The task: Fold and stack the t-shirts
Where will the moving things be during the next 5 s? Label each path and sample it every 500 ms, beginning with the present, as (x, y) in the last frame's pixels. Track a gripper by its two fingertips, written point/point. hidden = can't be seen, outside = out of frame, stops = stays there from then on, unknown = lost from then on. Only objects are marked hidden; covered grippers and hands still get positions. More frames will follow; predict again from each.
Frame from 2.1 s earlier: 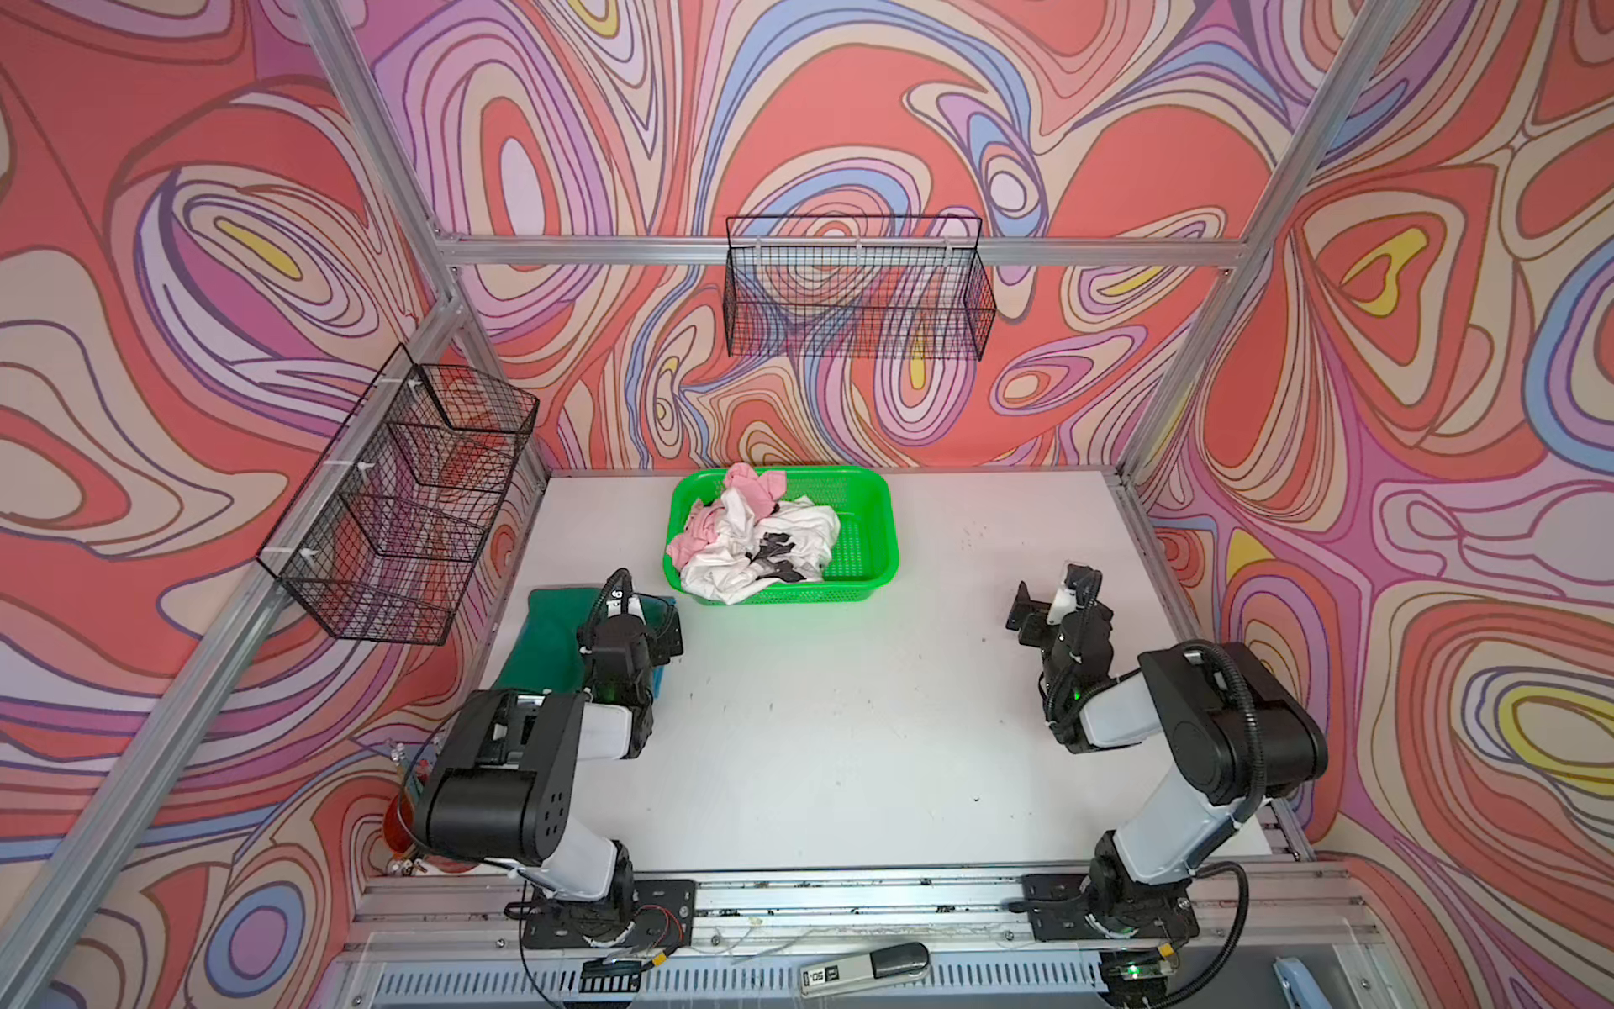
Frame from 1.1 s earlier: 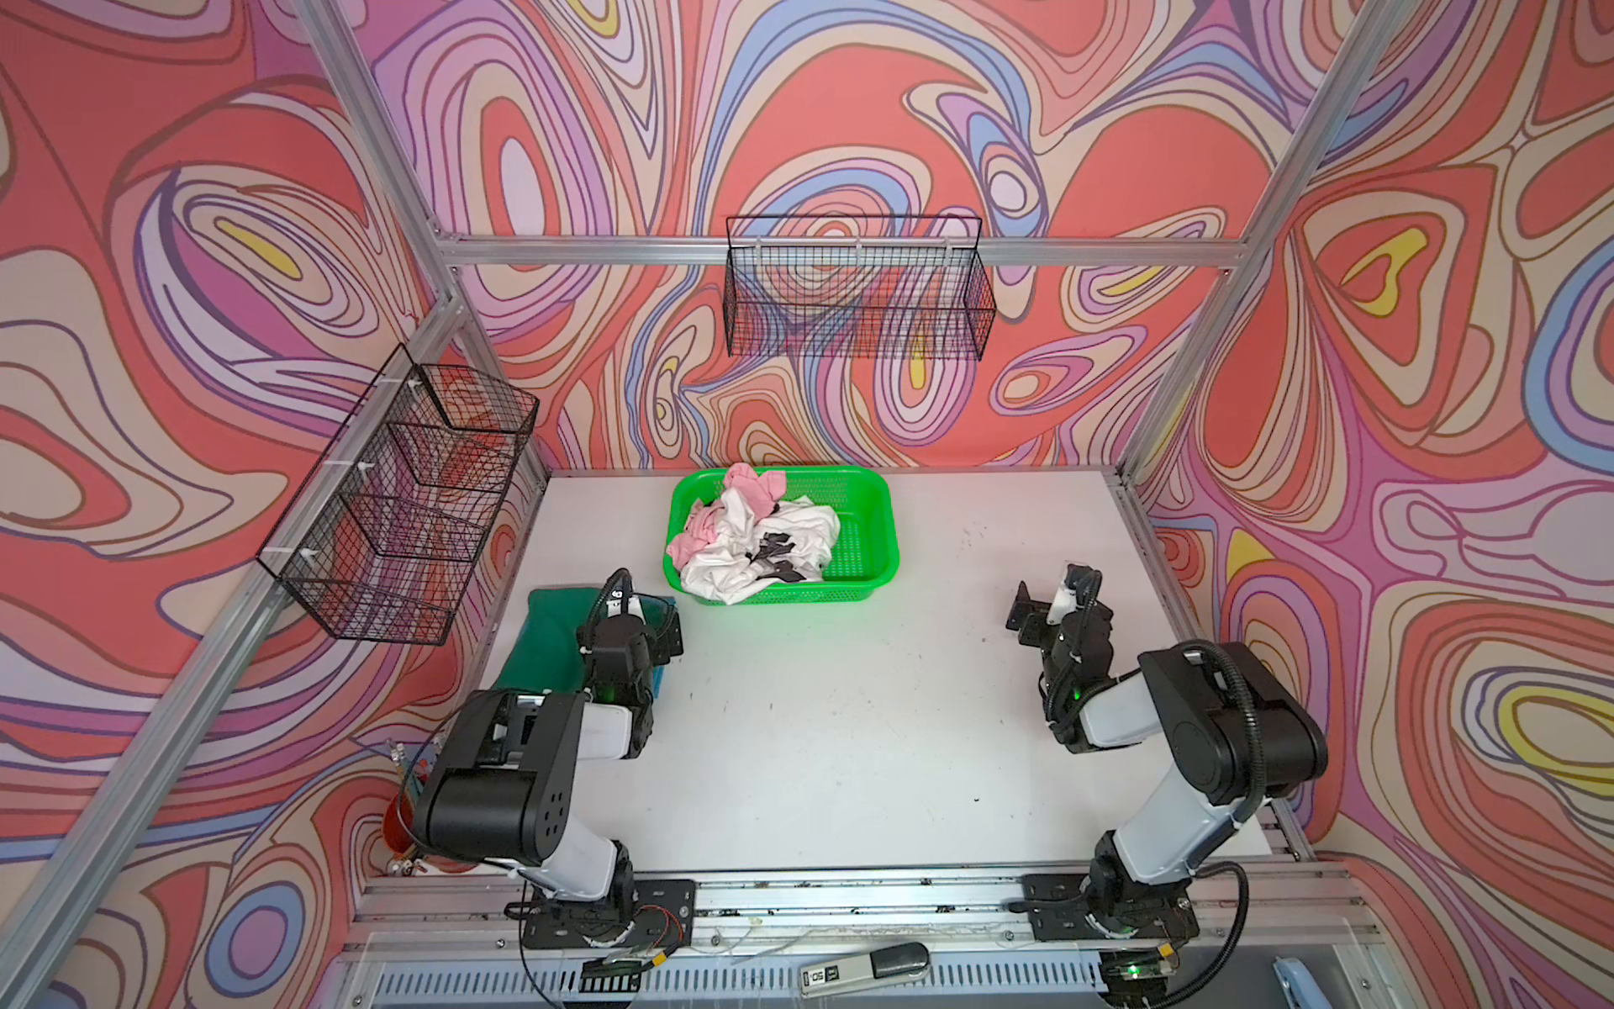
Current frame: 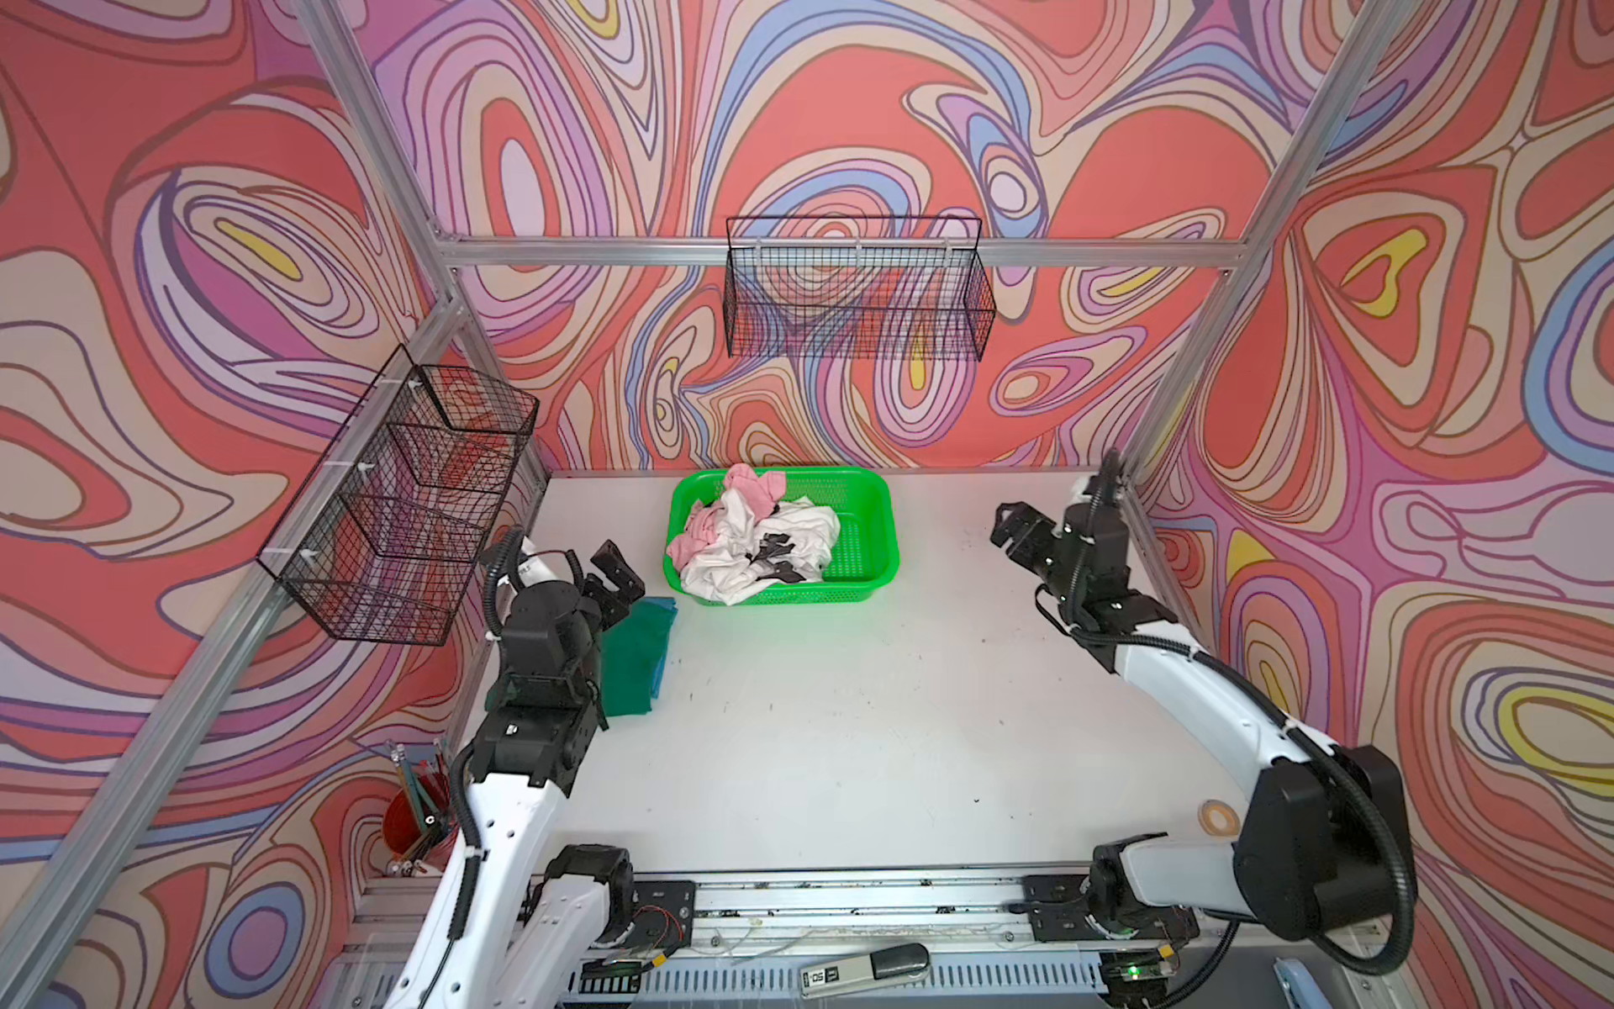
green plastic basket: (782, 532) (782, 532) (783, 533) (817, 540) (993, 575) (1101, 572) (1107, 530) (1105, 512) stops
white t-shirt with black print: (754, 547) (754, 547) (755, 547) (786, 550) (945, 566) (1044, 549) (1062, 507) (1062, 490) stops
pink t-shirt: (726, 510) (726, 510) (729, 509) (771, 507) (962, 523) (1084, 519) (1096, 482) (1089, 469) stops
plain white t-shirt: (799, 532) (799, 532) (801, 533) (838, 541) (1002, 581) (1092, 582) (1094, 540) (1092, 527) stops
robot's left gripper: (551, 583)/(612, 543) (556, 679)/(621, 639) (563, 679)/(626, 642) (570, 678)/(631, 643) (580, 677)/(639, 643) (591, 676)/(650, 644) (599, 672)/(658, 642) (604, 672)/(663, 643) (605, 671)/(667, 642) (590, 678)/(657, 647) (586, 681)/(654, 649)
robot's right gripper: (998, 507)/(1044, 535) (886, 535)/(920, 542) (875, 540)/(893, 542) (899, 566)/(903, 567) (1069, 643)/(1072, 646) (1126, 649)/(1127, 653) (1121, 596)/(1122, 600) (1114, 580)/(1114, 584) (1126, 545)/(1132, 590) (1097, 462)/(1124, 513) (1057, 462)/(1086, 494)

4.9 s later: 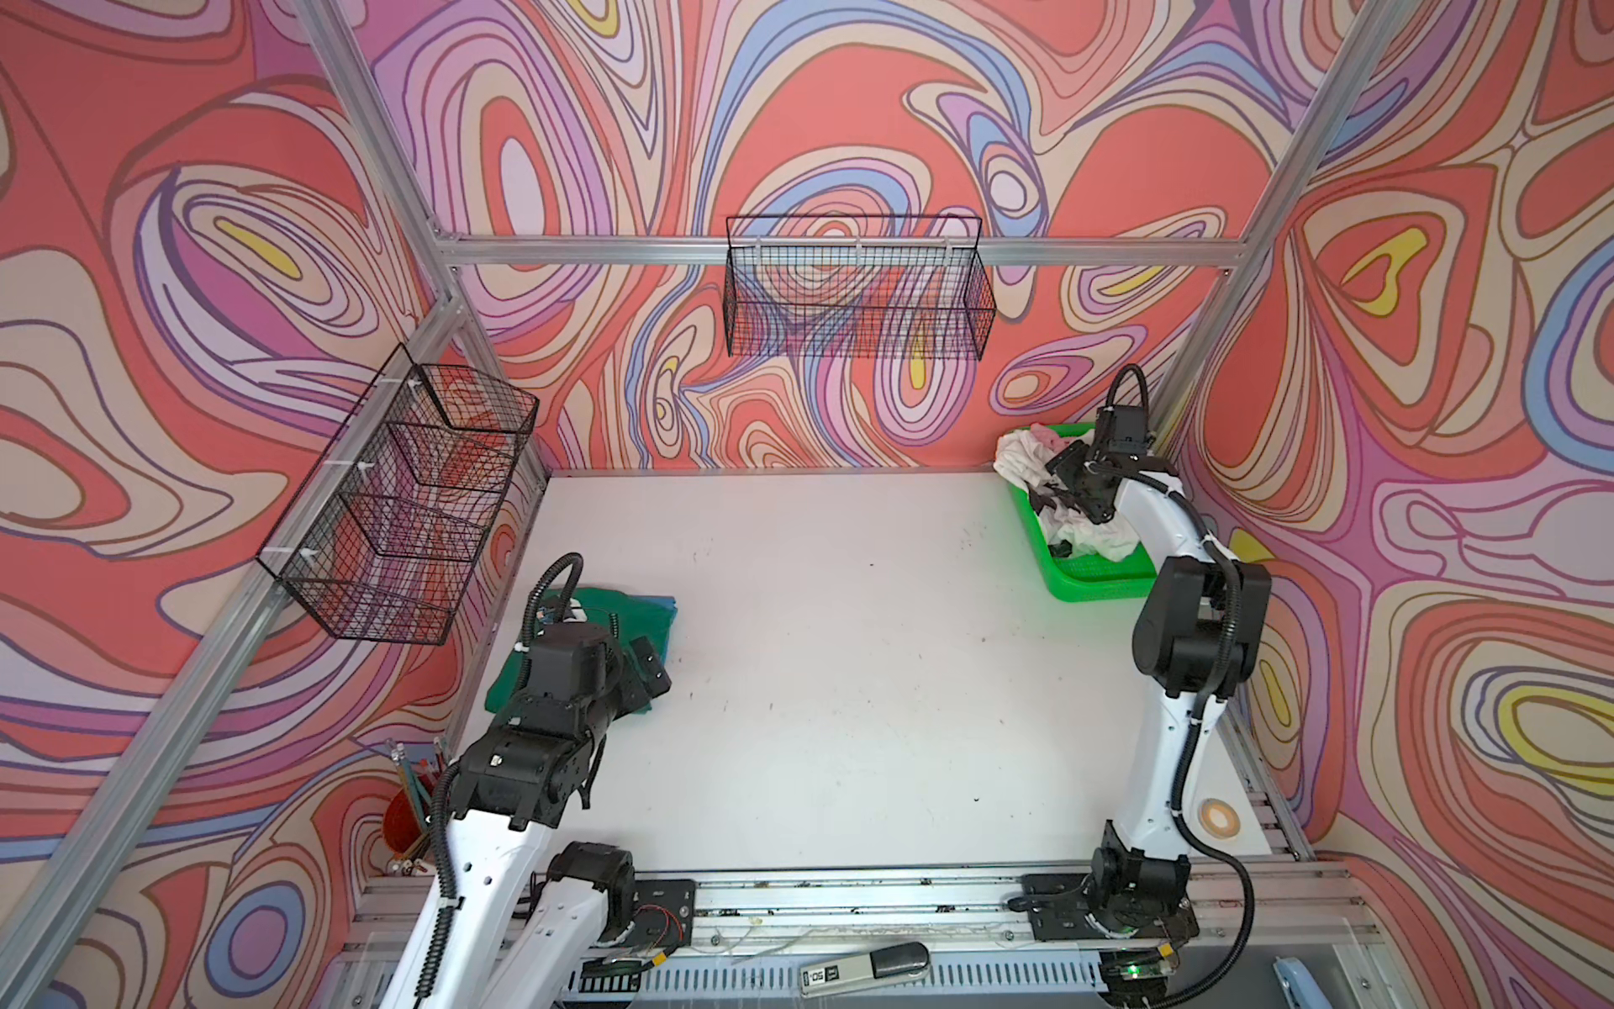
white t-shirt with black print: (1064, 492) (1064, 492) (1064, 489) (1089, 477) (1117, 441) (1059, 434) (842, 525) (849, 633) (852, 676) stops
robot's left gripper: (585, 680)/(653, 649) (590, 682)/(657, 651) (592, 684)/(660, 653) (595, 684)/(662, 654) (598, 684)/(665, 654) (599, 684)/(665, 654) (587, 683)/(655, 652) (588, 685)/(655, 654) (640, 675)/(701, 644) (601, 660)/(664, 627) (596, 662)/(661, 629)
robot's right gripper: (1058, 465)/(1087, 499) (1065, 471)/(1070, 475) (1083, 466)/(1083, 466) (1134, 405)/(1134, 405) (1174, 273)/(1174, 273) (1081, 245)/(1081, 245) (888, 399)/(888, 399) (950, 645)/(953, 646) (980, 662)/(1010, 684) (789, 646)/(826, 634) (810, 656)/(810, 656)

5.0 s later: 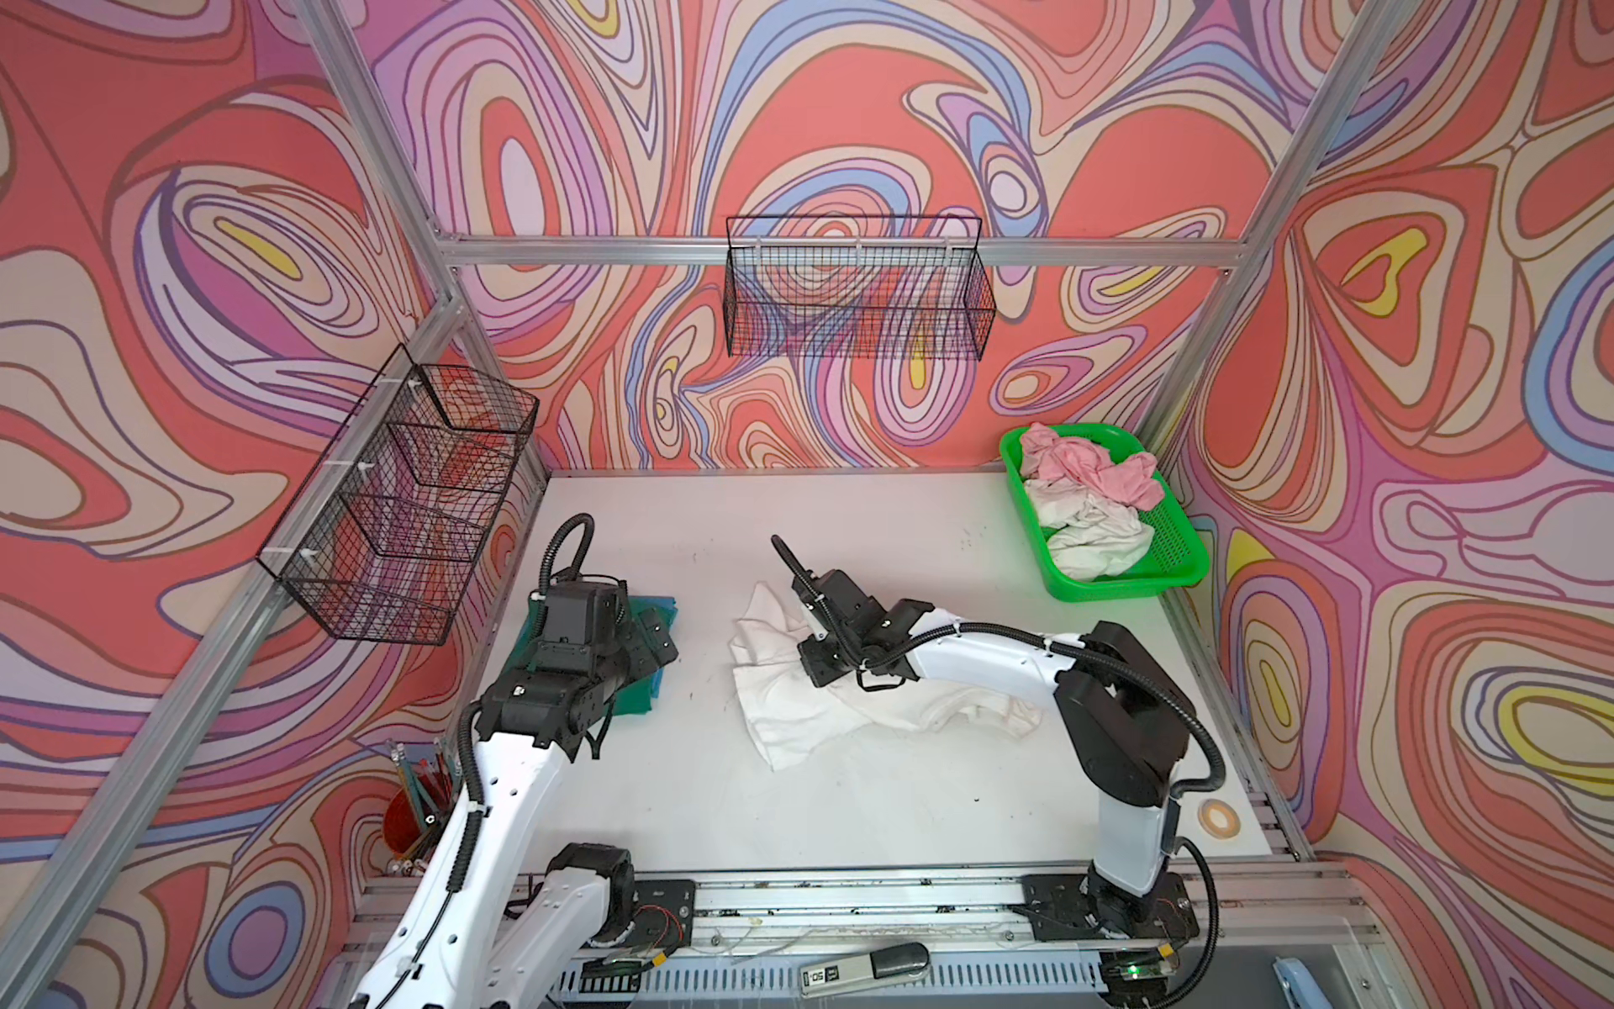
white t-shirt with black print: (852, 676) (846, 692) (857, 724) (857, 724) (857, 724) (857, 724) (857, 724) (854, 722) (843, 713) (845, 702) (859, 651)
robot's left gripper: (596, 662)/(661, 629) (602, 664)/(666, 631) (615, 666)/(677, 634) (716, 610)/(775, 590) (790, 625)/(848, 627) (815, 645)/(870, 660) (832, 643)/(867, 654) (846, 647)/(847, 647) (796, 562)/(798, 562) (774, 554)/(776, 554) (708, 517)/(710, 516)
robot's right gripper: (810, 656)/(810, 656) (836, 704)/(836, 704) (840, 823)/(858, 804) (918, 704)/(976, 703) (966, 691)/(1030, 708) (973, 691)/(1037, 709) (979, 696)/(1043, 713) (981, 707)/(1045, 727) (1012, 695)/(1054, 729) (1005, 692)/(1014, 699) (1047, 583)/(1047, 583)

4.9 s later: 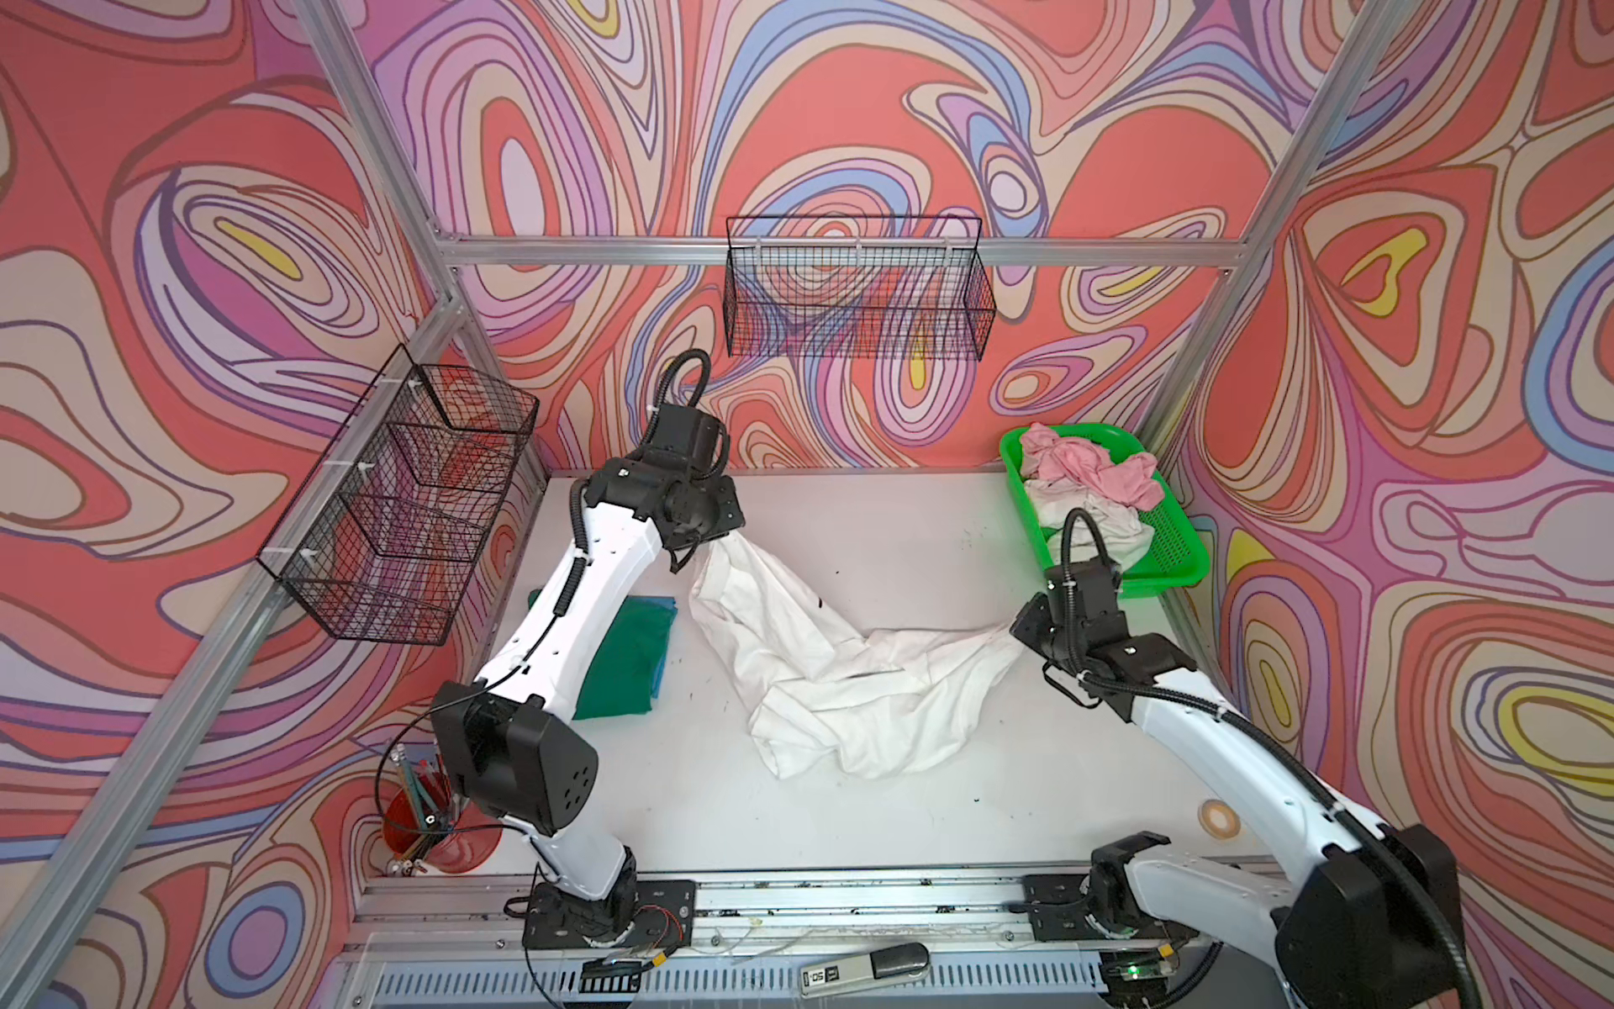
white t-shirt with black print: (847, 674) (908, 563) (924, 666) (910, 710) (908, 714) stops
robot's left gripper: (722, 520)/(724, 519) (658, 500)/(660, 498) (674, 588)/(676, 587) (679, 713)/(721, 672) (678, 765)/(727, 725) (680, 775)/(723, 734) (685, 740)/(726, 702) (700, 739)/(724, 719) (707, 724)/(709, 723) (703, 713)/(705, 712) (699, 711)/(701, 710)
robot's right gripper: (1032, 620)/(1032, 620) (1140, 494)/(1140, 494) (1113, 521)/(1113, 521) (1038, 611)/(1038, 611) (1026, 609)/(1026, 609) (1024, 612)/(1024, 612) (1024, 616)/(1024, 616) (1022, 620)/(1022, 620) (1028, 626)/(1059, 639) (1000, 640)/(1035, 657) (963, 666)/(987, 673)

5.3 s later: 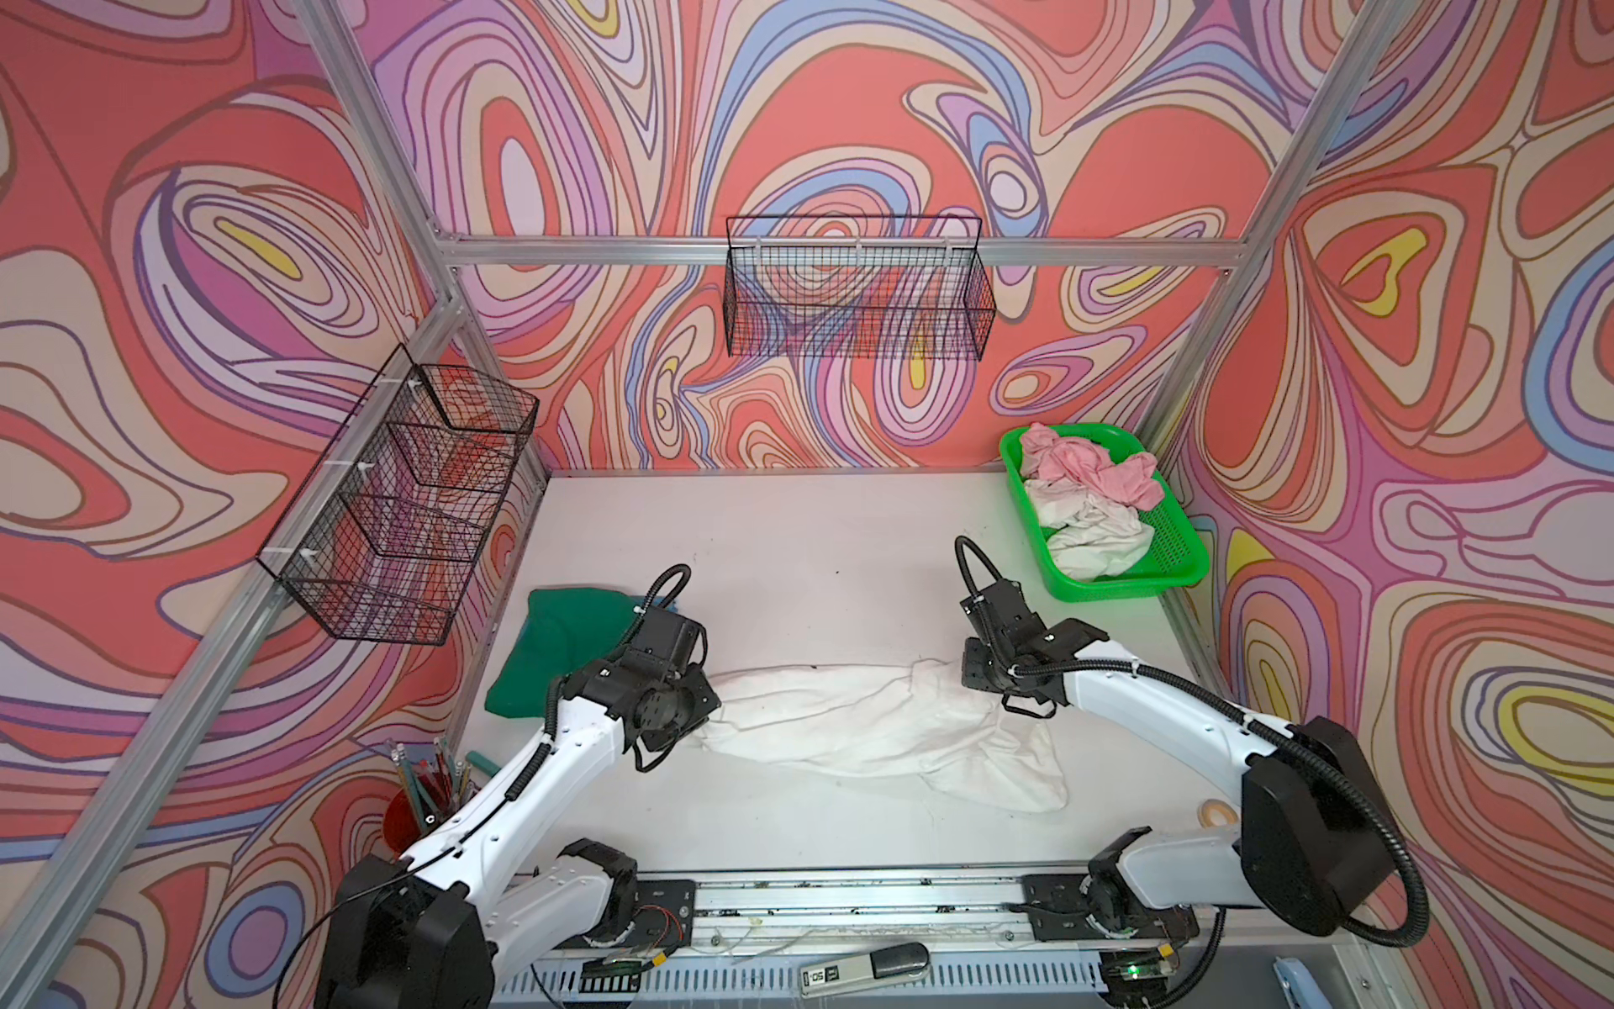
white t-shirt with black print: (900, 724) (900, 724) (900, 724) (900, 724) (896, 718) (891, 675) (946, 605) (946, 639) (946, 673) (906, 709) (867, 724)
robot's left gripper: (699, 711)/(700, 710) (698, 712)/(700, 711) (697, 715)/(699, 714) (696, 715)/(698, 714) (695, 714)/(696, 713) (661, 594)/(663, 593) (634, 546)/(636, 545) (567, 491)/(568, 489) (471, 534)/(471, 533) (665, 588)/(667, 587) (695, 634)/(696, 633)
robot's right gripper: (973, 667)/(996, 671) (976, 686)/(997, 687) (977, 694)/(995, 694) (983, 698)/(990, 697) (989, 670)/(989, 670) (1095, 503)/(1095, 503) (1186, 410)/(1186, 410) (1392, 335)/(1392, 335) (1581, 332)/(1581, 332) (1057, 401)/(1057, 401) (968, 489)/(968, 489)

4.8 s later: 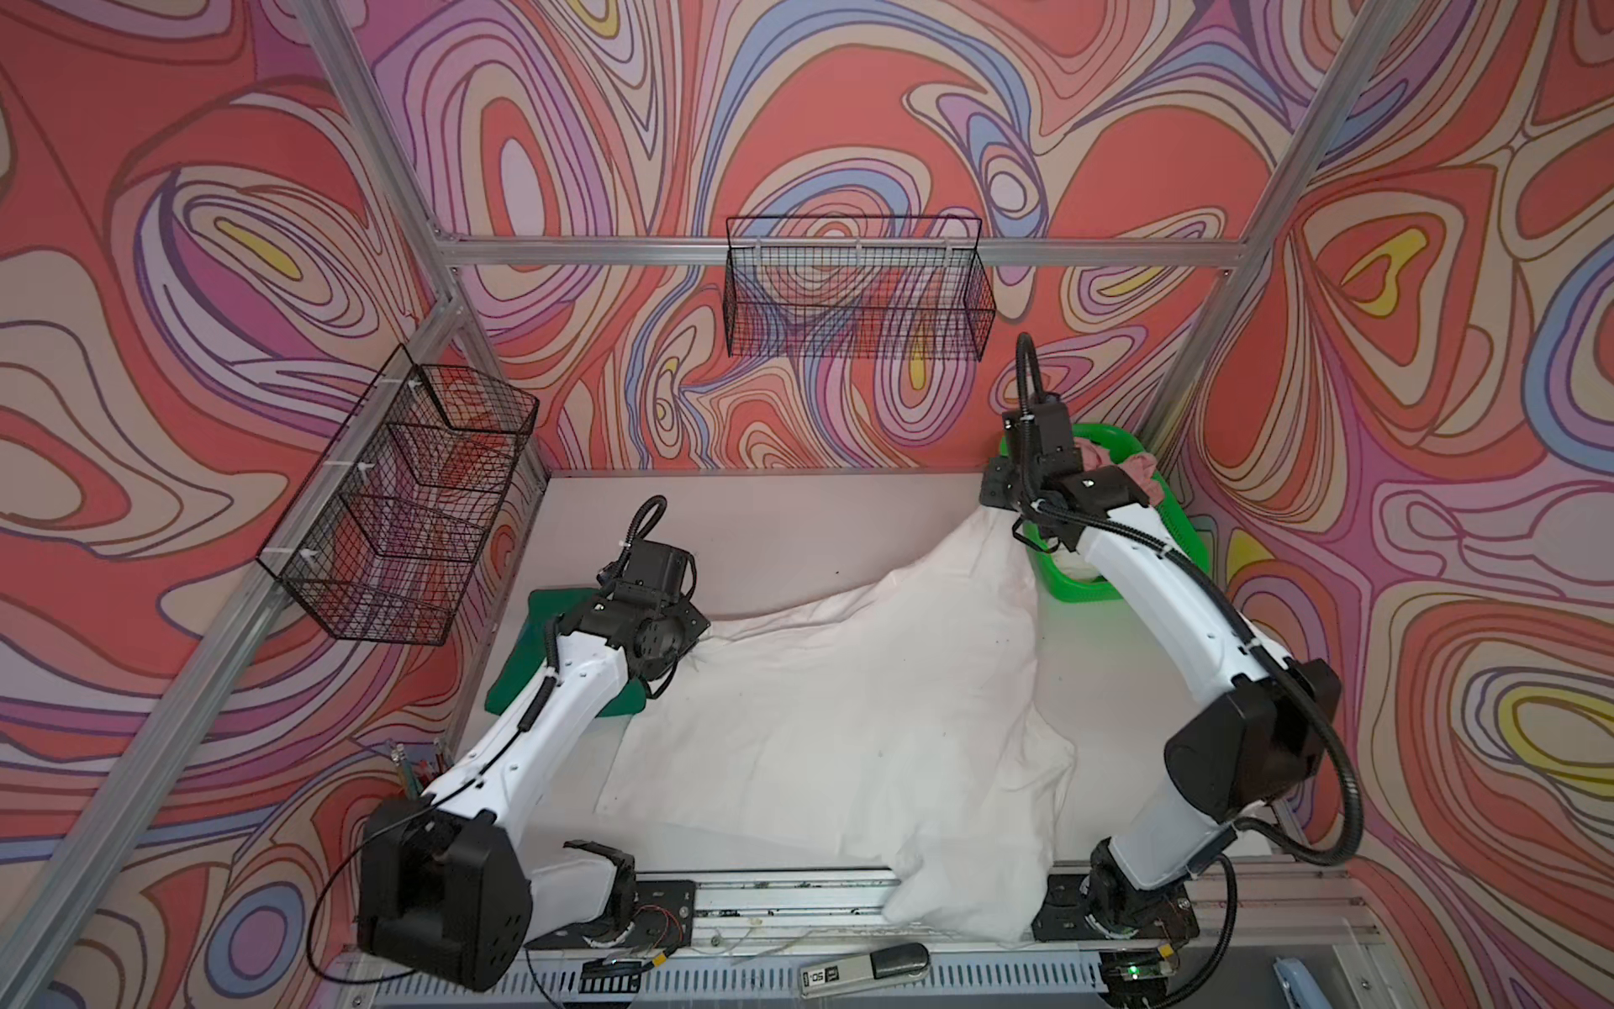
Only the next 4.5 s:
white t-shirt with black print: (870, 729) (863, 719) (863, 699) stops
robot's left gripper: (683, 635)/(685, 634) (701, 612)/(703, 611) (683, 579)/(694, 566) (676, 562)/(698, 533) (665, 592)/(702, 543) (693, 614)/(736, 570) (701, 613)/(735, 585) (703, 596)/(729, 575) (684, 621)/(711, 592) (674, 648)/(700, 605)
robot's right gripper: (1009, 477)/(1009, 477) (955, 495)/(955, 495) (964, 485)/(964, 485) (954, 484)/(972, 488) (954, 526)/(990, 542) (950, 644)/(983, 661) (972, 647)/(1006, 662) stops

